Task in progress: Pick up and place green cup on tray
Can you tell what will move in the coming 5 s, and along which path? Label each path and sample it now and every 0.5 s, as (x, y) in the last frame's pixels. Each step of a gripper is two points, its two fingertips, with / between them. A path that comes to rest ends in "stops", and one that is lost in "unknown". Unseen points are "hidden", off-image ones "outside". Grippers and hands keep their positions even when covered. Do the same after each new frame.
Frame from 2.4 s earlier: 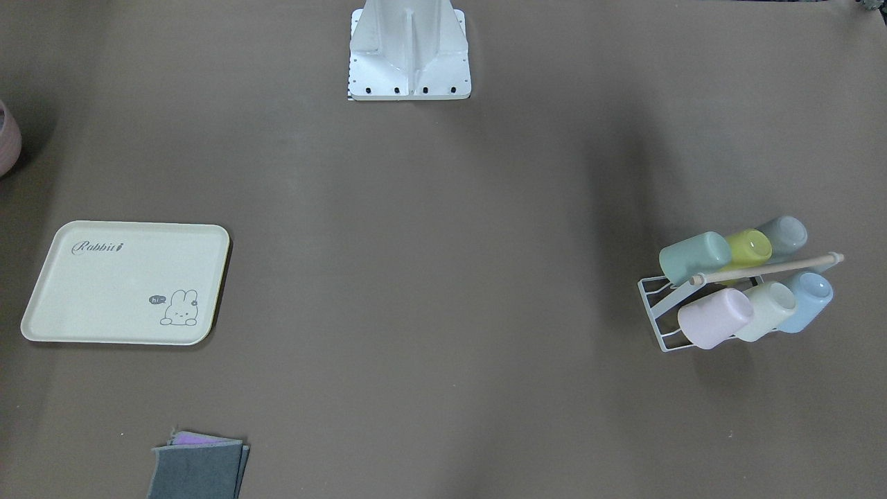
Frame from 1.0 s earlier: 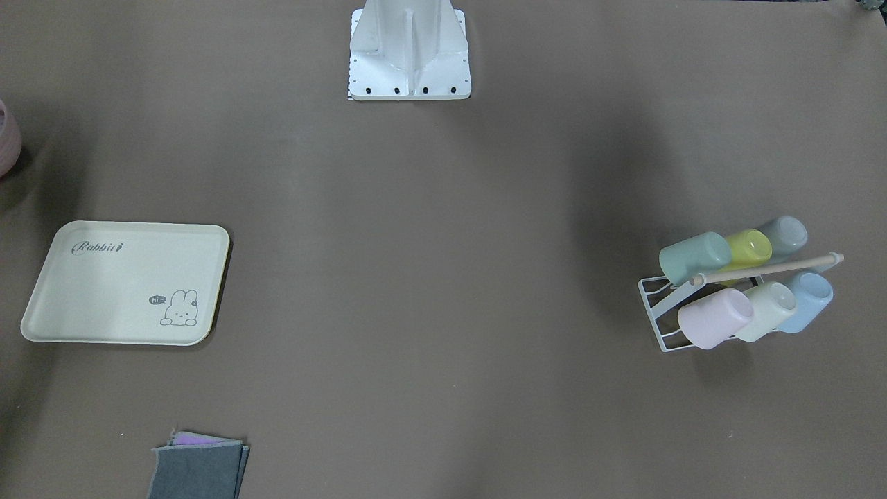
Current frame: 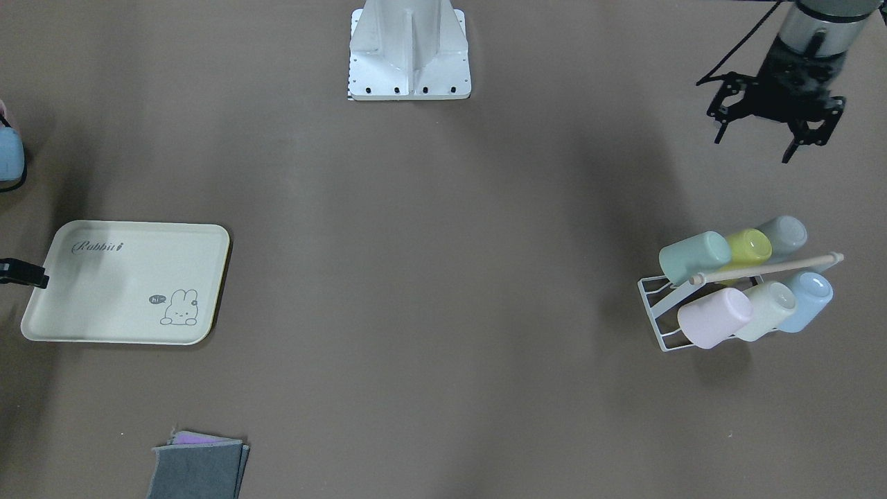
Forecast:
white rabbit tray: (129, 281) (129, 281) (129, 281) (128, 282) (127, 283) (125, 284) (128, 280) (134, 275) (145, 260) (166, 251) (249, 250)
robot's left gripper: (765, 164)/(707, 143) (716, 179)/(690, 155) (709, 190)/(718, 172) (682, 186)/(709, 172) (662, 194)/(693, 181) (655, 214)/(687, 200) (656, 231)/(686, 216) (666, 242)/(693, 226) (662, 247)/(690, 229) (664, 251)/(694, 232) (672, 259)/(700, 240)
robot's right gripper: (45, 280)/outside (46, 278)/(2, 274) (49, 277)/(16, 274) (55, 275)/(28, 273) (52, 274)/(36, 273) (48, 273)/(41, 272) (45, 272)/(42, 272) (47, 262)/(43, 262) (54, 249)/(52, 249) (73, 244)/(71, 244) (166, 260)/(164, 261)

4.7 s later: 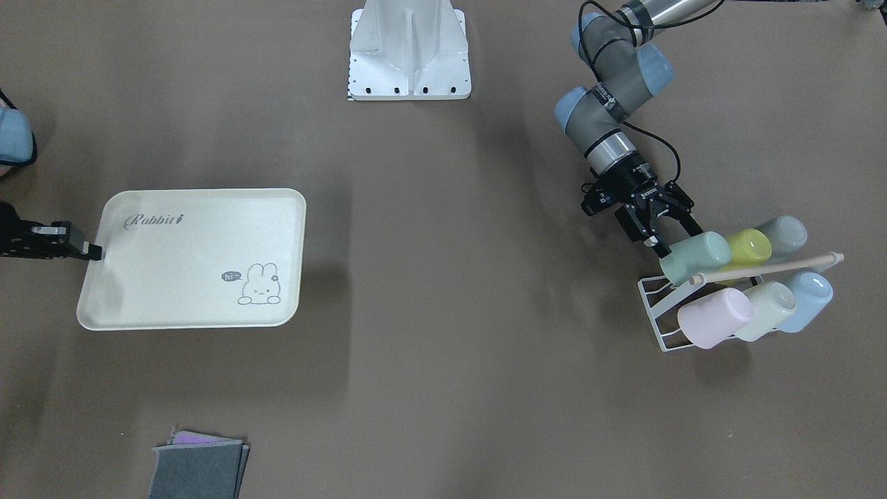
green cup: (694, 256) (694, 256) (694, 256) (695, 257) (697, 256) (705, 245) (712, 234) (681, 224) (627, 214) (562, 207) (492, 202)
white rabbit tray: (195, 259) (285, 244) (374, 229) (444, 218) (452, 222) stops
robot's left gripper: (669, 255)/(698, 236) (673, 263)/(701, 243) (682, 269)/(709, 249) (687, 273)/(713, 252) (687, 277)/(708, 261) (684, 279)/(710, 262) (697, 259)/(726, 242) (701, 228)/(729, 217) (631, 216)/(643, 221) (532, 225)/(516, 221) (464, 227)/(440, 206)
robot's right gripper: (98, 252)/(96, 252) (219, 259)/(217, 259) (325, 227)/(322, 228) (362, 212)/(359, 213) (375, 211)/(360, 214) (355, 220)/(314, 230) (259, 232)/(214, 250) (134, 217)/(85, 242) (49, 193)/outside outside outside

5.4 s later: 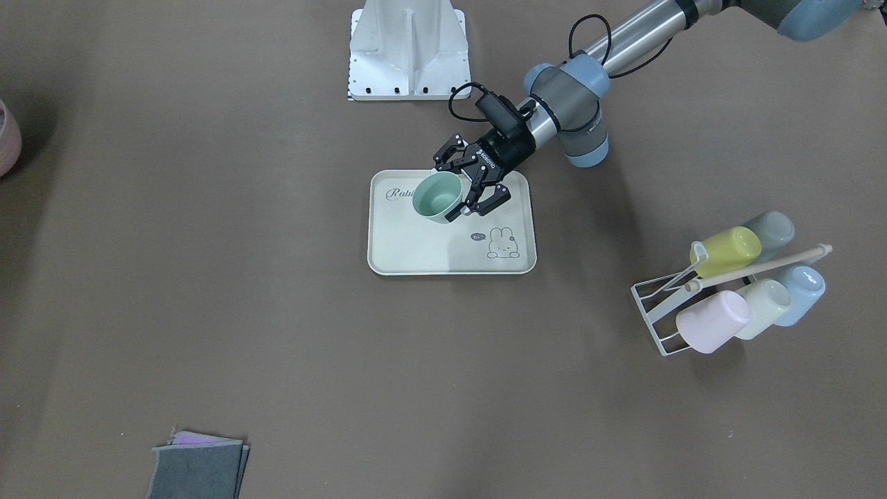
robot's left gripper: (445, 217)/(424, 191) (439, 221)/(420, 194) (438, 227)/(419, 200) (437, 228)/(419, 202) (440, 230)/(419, 199) (438, 222)/(414, 186) (427, 212)/(397, 172) (492, 273)/(438, 237) (812, 326)/(705, 310) outside outside

